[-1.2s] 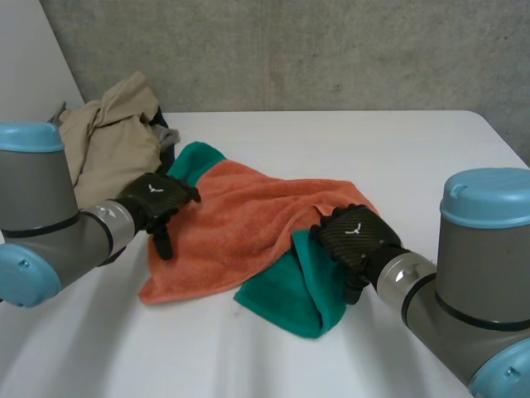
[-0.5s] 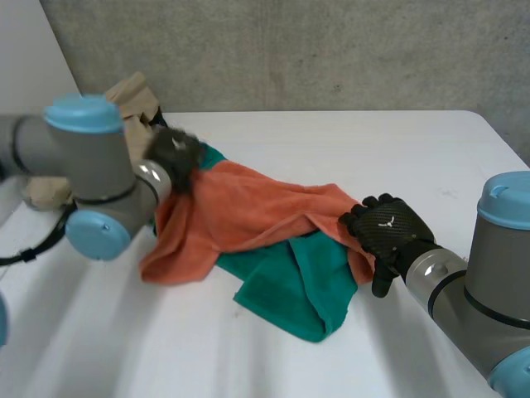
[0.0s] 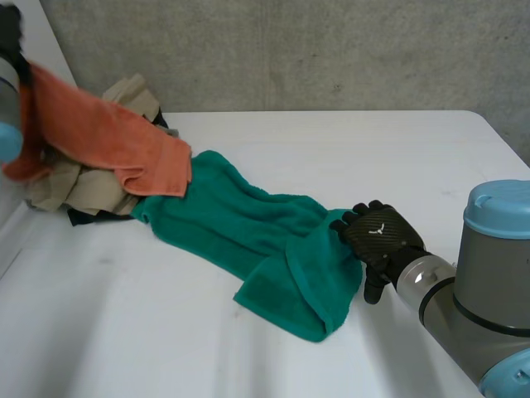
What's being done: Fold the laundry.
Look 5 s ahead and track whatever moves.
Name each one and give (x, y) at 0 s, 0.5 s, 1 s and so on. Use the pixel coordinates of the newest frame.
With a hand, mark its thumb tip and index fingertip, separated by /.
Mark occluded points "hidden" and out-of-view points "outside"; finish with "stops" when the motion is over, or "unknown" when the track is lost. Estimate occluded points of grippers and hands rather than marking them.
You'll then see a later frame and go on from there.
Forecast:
orange towel: (95, 134) (95, 140) (95, 146) (95, 151) stops
green towel: (258, 240) (257, 234) (257, 227) (270, 226) (325, 243) (322, 242) (318, 238) (316, 236) (318, 239) (279, 124) (264, 140)
left robot hand: (26, 81)/(25, 60) (65, 117)/(69, 98) (104, 152)/(112, 137) (138, 193)/(150, 181) (151, 244)/(162, 228) (160, 217)/(171, 200) (163, 194)/(173, 177) (160, 196)/(170, 178) (161, 249)/(173, 233) outside (148, 247)/(161, 232)
right robot hand: (371, 300)/(333, 226) (382, 266)/(352, 210) (393, 232)/(371, 195) (419, 203)/(405, 184) (478, 203)/(465, 176) (430, 262)/(405, 198) (395, 314)/(373, 262) (397, 286)/(387, 264) (449, 273)/(434, 256) outside (418, 246)/(402, 231)

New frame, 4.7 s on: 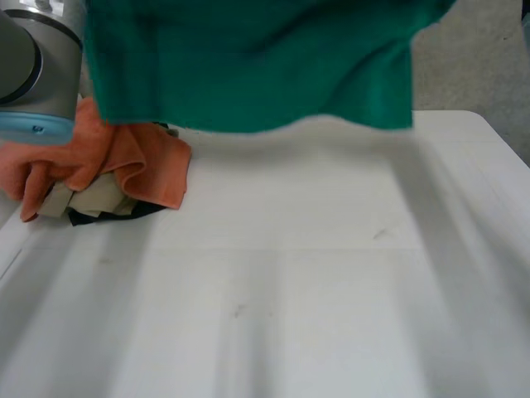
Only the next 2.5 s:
green towel: (253, 46) (272, 203) (276, 202) (295, 206) (293, 208) (273, 12)
left robot hand: outside (148, 247)/(161, 232) (129, 257)/(140, 242) (93, 209)/(106, 193) (103, 167)/(116, 154) (66, 5)/(78, 2)
right robot hand: outside (418, 246)/(402, 231) (435, 245)/(422, 230) (487, 208)/(471, 194) (498, 179)/(480, 168) (504, 5)/(495, 0)

